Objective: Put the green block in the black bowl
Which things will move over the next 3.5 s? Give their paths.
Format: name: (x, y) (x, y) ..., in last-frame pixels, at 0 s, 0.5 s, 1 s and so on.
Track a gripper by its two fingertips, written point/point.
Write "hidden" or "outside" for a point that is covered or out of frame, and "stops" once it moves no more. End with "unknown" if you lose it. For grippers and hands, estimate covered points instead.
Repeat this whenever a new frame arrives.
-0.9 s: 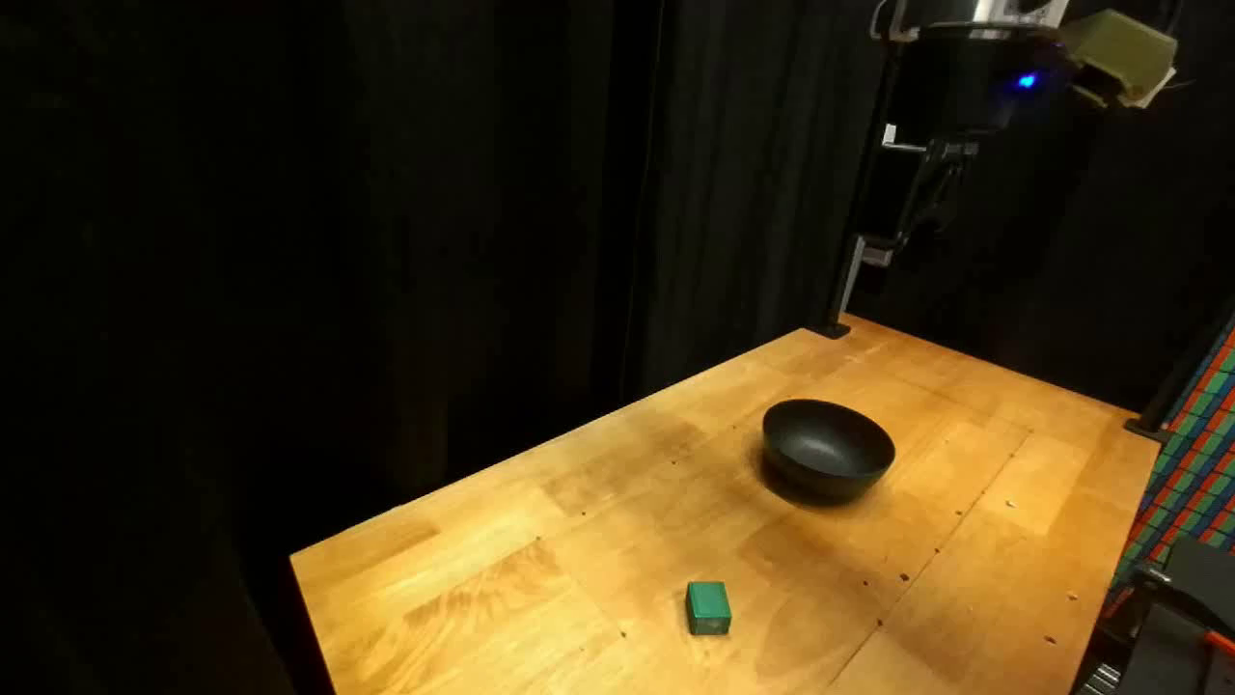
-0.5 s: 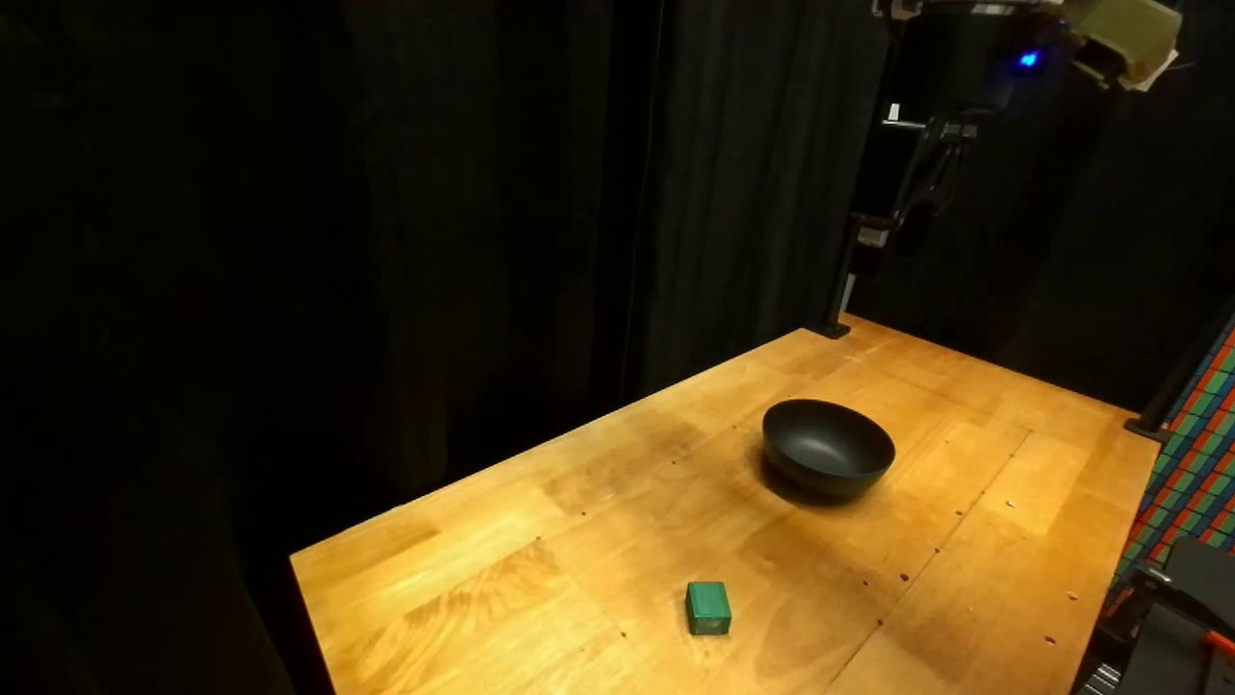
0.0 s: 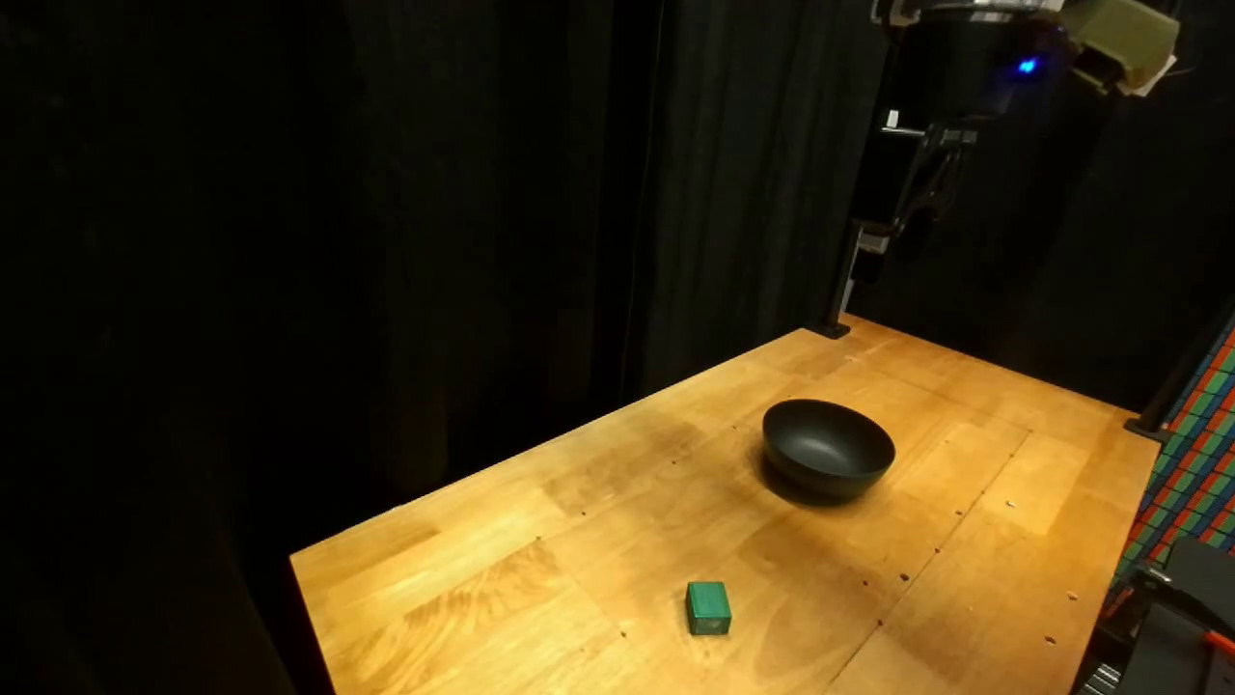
green block: (708, 608) (708, 608) (708, 608) (708, 608) (707, 608) (706, 608) (744, 512) (770, 448)
gripper: (906, 259)/(870, 278) (883, 393)/(847, 430) (829, 538)/(780, 586) (791, 597)/(733, 644) (754, 619)/(692, 665) (715, 609)/(678, 634) (742, 515)/(716, 530) (814, 412)/(786, 424)

